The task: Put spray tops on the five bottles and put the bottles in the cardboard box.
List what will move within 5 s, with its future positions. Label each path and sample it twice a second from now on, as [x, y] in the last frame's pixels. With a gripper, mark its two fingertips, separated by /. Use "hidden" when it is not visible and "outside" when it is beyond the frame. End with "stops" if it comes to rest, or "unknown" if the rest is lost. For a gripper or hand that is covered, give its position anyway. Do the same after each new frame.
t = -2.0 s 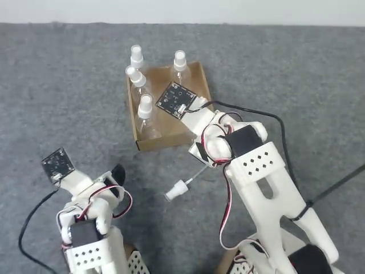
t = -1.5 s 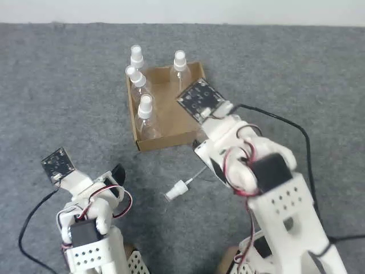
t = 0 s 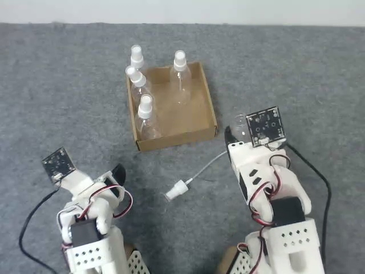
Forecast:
clear plastic bottle: [242, 131] [244, 129] [251, 126] [259, 123] [266, 121] [270, 120] stops
white spray top with tube: [184, 184] [184, 184] [184, 184] [184, 184] [184, 184] [184, 184] [184, 184] [184, 184] hidden hidden [186, 172]
left gripper: [113, 168]/[120, 164] [123, 167]/[130, 164] [122, 169]/[150, 166] [124, 157]/[154, 158] [131, 154]/[163, 159] [145, 161]/[178, 169] [165, 176]/[190, 195] [166, 180]/[183, 199] [169, 182]/[183, 197] [173, 184]/[182, 194] [176, 177]/[185, 186]
right gripper: [228, 126]/[257, 120] [229, 124]/[258, 119] [237, 120]/[266, 116] [245, 116]/[274, 114] [252, 113]/[281, 113] [255, 112]/[285, 113] stops

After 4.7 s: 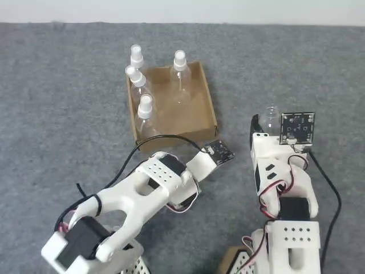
white spray top with tube: hidden [186, 172] [182, 162] [172, 152] [137, 141] [102, 131] [103, 132] [85, 127] hidden [83, 155] [82, 162]
left gripper: [174, 184]/[182, 194] [177, 172]/[187, 181] [177, 164]/[187, 170] [170, 155]/[181, 158] [137, 145]/[148, 142] [104, 134]/[116, 127] [105, 137]/[115, 130] [86, 133]/[95, 125] [83, 146]/[90, 138] [80, 159]/[86, 150] [79, 164]/[84, 155]

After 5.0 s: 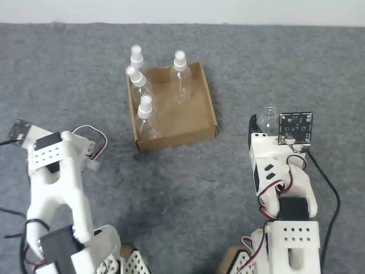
left gripper: [79, 164]/[84, 155] [78, 168]/[90, 146] [78, 173]/[95, 142] [76, 171]/[94, 142] [69, 165]/[92, 145] [60, 161]/[89, 158] [57, 155]/[83, 163] [59, 147]/[75, 161] [65, 144]/[74, 162] [73, 145]/[77, 164] [80, 148]/[84, 165]

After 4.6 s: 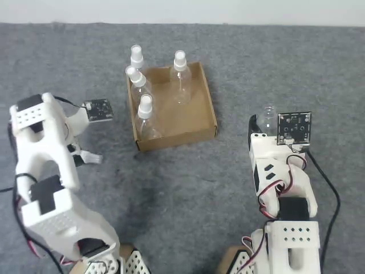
clear plastic bottle: [268, 122] [268, 122] [268, 122] [268, 122] [268, 122] [268, 122] [264, 122] [262, 122] [260, 123] [256, 124] [252, 125]
white spray top with tube: [82, 158] [82, 158] [82, 158] [83, 160] [78, 158] [73, 157] [69, 157] [75, 152] [87, 143] [100, 134] [113, 125]
left gripper: [74, 146]/[78, 164] [82, 149]/[86, 165] [84, 152]/[87, 166] [84, 154]/[88, 166] [79, 152]/[83, 165] [74, 150]/[79, 164] [70, 151]/[76, 164] [76, 146]/[85, 157] [88, 137]/[99, 144] [98, 127]/[110, 131] [108, 118]/[121, 118]
right gripper: [254, 114]/[283, 115] [254, 114]/[283, 115] [254, 114]/[283, 115] [254, 114]/[283, 115] [254, 114]/[283, 115] [254, 114]/[283, 115] [250, 115]/[279, 115] [248, 115]/[277, 115] [246, 115]/[274, 115] [241, 117]/[270, 116] [237, 118]/[265, 117]

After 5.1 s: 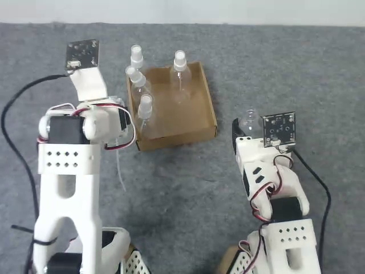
clear plastic bottle: [251, 126] [238, 129] [230, 131] [228, 135] [222, 144] [208, 155] [201, 161] [196, 164] [195, 164] stops
white spray top with tube: [115, 123] [107, 110] [102, 103] [100, 106] [98, 113] [94, 116] [92, 122] [104, 129] [119, 133] [127, 131] [114, 129]
left gripper: [109, 116]/[123, 116] [100, 102]/[115, 98] [94, 94]/[109, 87] [91, 100]/[107, 90] [88, 109]/[104, 98] [83, 112]/[100, 100] [81, 120]/[98, 106] [92, 127]/[111, 114] [106, 132]/[128, 119] [114, 129]/[137, 119] [100, 128]/[123, 115]
right gripper: [236, 118]/[264, 117] [223, 123]/[249, 120] [215, 126]/[241, 121] [213, 130]/[236, 122] [204, 138]/[225, 128] [189, 151]/[208, 137] [182, 158]/[199, 142] [175, 162]/[191, 143] [174, 164]/[189, 143] [172, 165]/[188, 144] [172, 165]/[187, 144]

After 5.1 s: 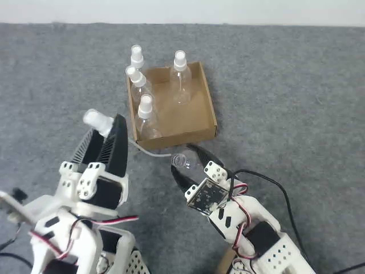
clear plastic bottle: [193, 166] [193, 166] [193, 166] [193, 167] [193, 167] [193, 167] [198, 163] stops
white spray top with tube: [111, 128] [121, 131] [131, 131] [155, 140] [161, 143] [168, 148] [179, 154] [179, 154] [179, 153] [180, 152] [182, 150]
left gripper: [96, 128]/[119, 114] [106, 128]/[129, 117] [118, 127]/[140, 118] [143, 132]/[164, 127] [149, 135]/[169, 131] [157, 138]/[178, 137] [163, 136]/[194, 144] [163, 136]/[203, 150] [155, 133]/[195, 142] [144, 130]/[185, 134] [127, 132]/[167, 128]
right gripper: [172, 165]/[186, 144] [172, 165]/[186, 144] [172, 165]/[186, 144] [171, 166]/[186, 146] [171, 166]/[186, 146] [172, 167]/[186, 146] [177, 164]/[192, 142] [177, 164]/[191, 142] [176, 163]/[191, 142] [175, 161]/[190, 141] [173, 155]/[190, 138]

